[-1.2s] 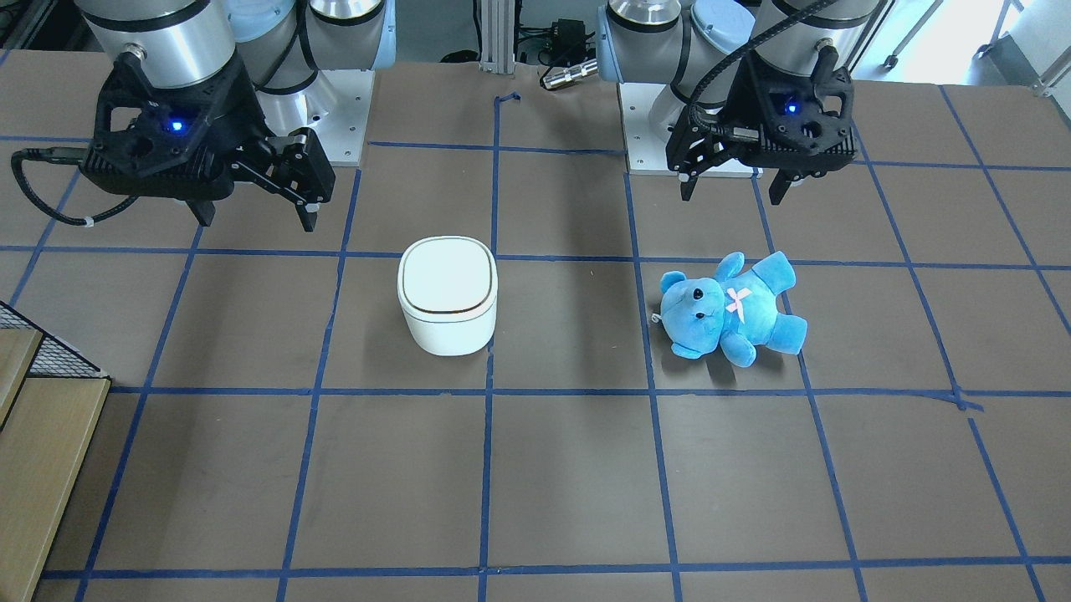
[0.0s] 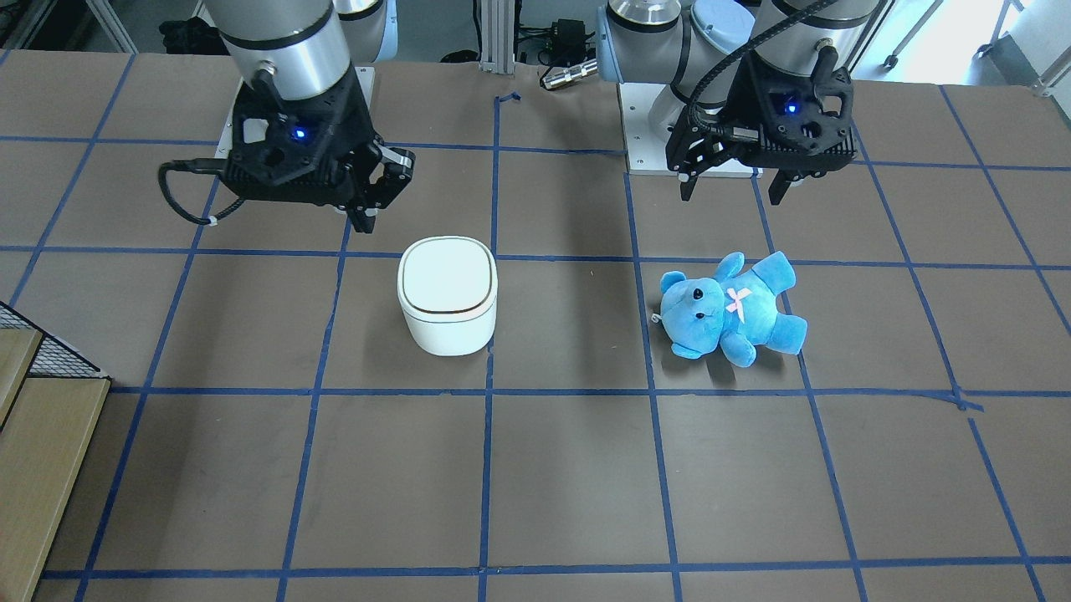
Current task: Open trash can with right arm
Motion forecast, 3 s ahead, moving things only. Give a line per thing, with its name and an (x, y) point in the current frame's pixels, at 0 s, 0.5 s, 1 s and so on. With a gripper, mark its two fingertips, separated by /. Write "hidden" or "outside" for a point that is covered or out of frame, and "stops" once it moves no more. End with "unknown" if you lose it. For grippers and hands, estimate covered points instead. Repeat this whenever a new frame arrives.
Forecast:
white trash can lid: (447, 273) (447, 273) (447, 273) (447, 273) (451, 269) (461, 259) (467, 254)
left gripper: (356, 232)/(366, 232) (398, 260)/(406, 260) (424, 275)/(431, 275) (420, 268)/(427, 268) (376, 256)/(403, 257) (275, 236)/(350, 241) (223, 226)/(323, 232)

